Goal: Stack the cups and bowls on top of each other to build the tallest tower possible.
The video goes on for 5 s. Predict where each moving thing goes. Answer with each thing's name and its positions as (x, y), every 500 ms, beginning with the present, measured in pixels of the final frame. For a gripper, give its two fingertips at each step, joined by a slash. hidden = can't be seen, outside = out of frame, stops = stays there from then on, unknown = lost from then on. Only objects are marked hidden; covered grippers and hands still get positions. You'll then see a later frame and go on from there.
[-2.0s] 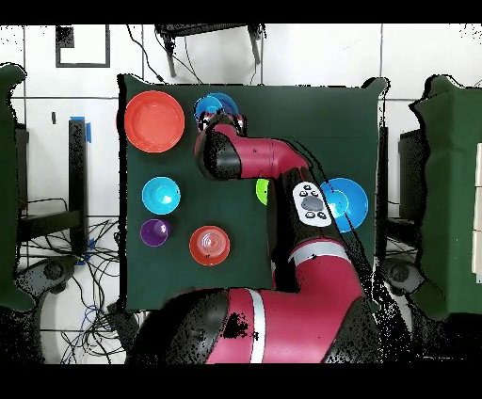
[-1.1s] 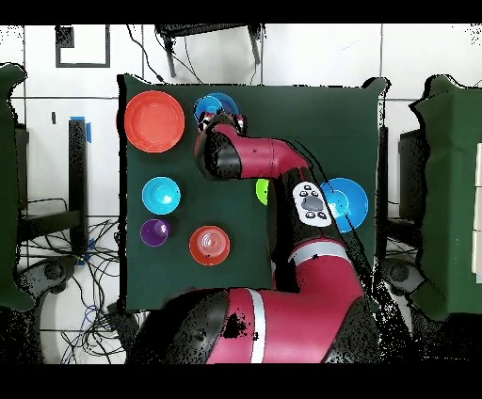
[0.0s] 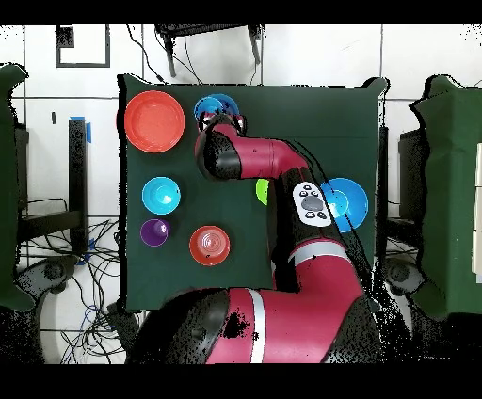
small light blue cup: (210, 111) (215, 120) stops
gripper: (222, 109)/(223, 110) (215, 110)/(230, 112) (214, 111)/(229, 112) (214, 111)/(229, 113) (214, 116)/(229, 117) (214, 112)/(229, 113) (215, 107)/(231, 108) (218, 109)/(234, 110) (215, 120)/(231, 121) (210, 136)/(226, 137) (199, 152)/(214, 152)

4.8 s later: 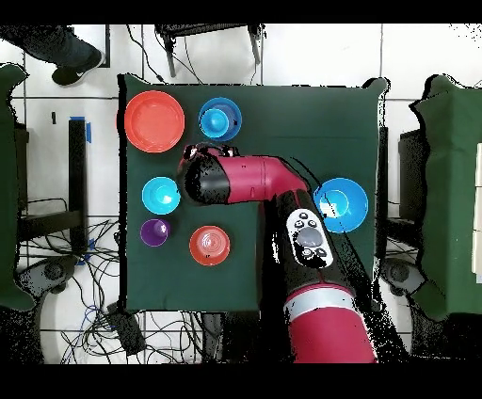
gripper: (205, 147)/(221, 148) (188, 158)/(204, 158) (183, 168)/(199, 168) (192, 172)/(208, 172) (187, 183)/(203, 182) (173, 186)/(189, 184) (191, 186)/(206, 186) (201, 191)/(216, 191) (195, 193)/(209, 193) (192, 196)/(206, 195) (190, 198)/(204, 197)

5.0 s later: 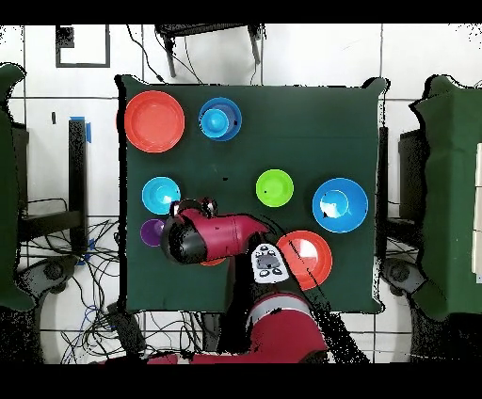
gripper: (187, 197)/(202, 196) (173, 197)/(188, 195) (169, 194)/(184, 192) (173, 194)/(188, 191) (154, 207)/(171, 205) (142, 215)/(158, 212) (155, 208)/(171, 207) (162, 212)/(176, 211) (164, 217)/(179, 216) (165, 229)/(179, 228) (164, 247)/(177, 245)

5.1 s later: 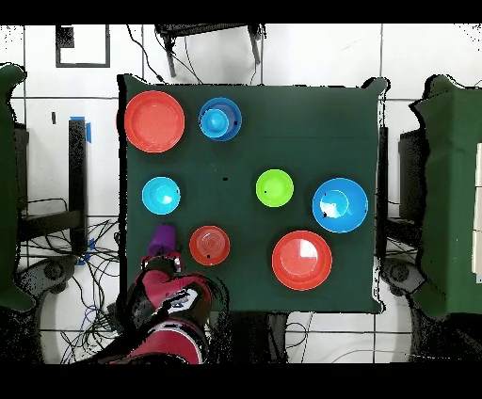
purple cup: (162, 240) (161, 246) (172, 238) (169, 244) (168, 244) (168, 244) (168, 244) hidden hidden hidden hidden
gripper: (163, 248)/(177, 246) (161, 252)/(174, 250) (164, 241)/(179, 241) (167, 234)/(182, 234) (163, 232)/(178, 232) (163, 230)/(178, 230) (171, 225)/(171, 225) (177, 222)/(177, 222) stops

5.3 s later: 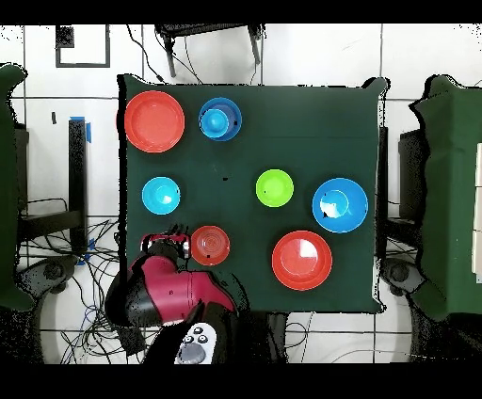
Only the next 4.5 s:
gripper: (179, 224)/(179, 224) (179, 226)/(179, 226) (180, 230)/(180, 230) (179, 231)/(179, 231) (176, 232)/(176, 232) (174, 235)/(174, 235) (172, 241)/(172, 241) stops

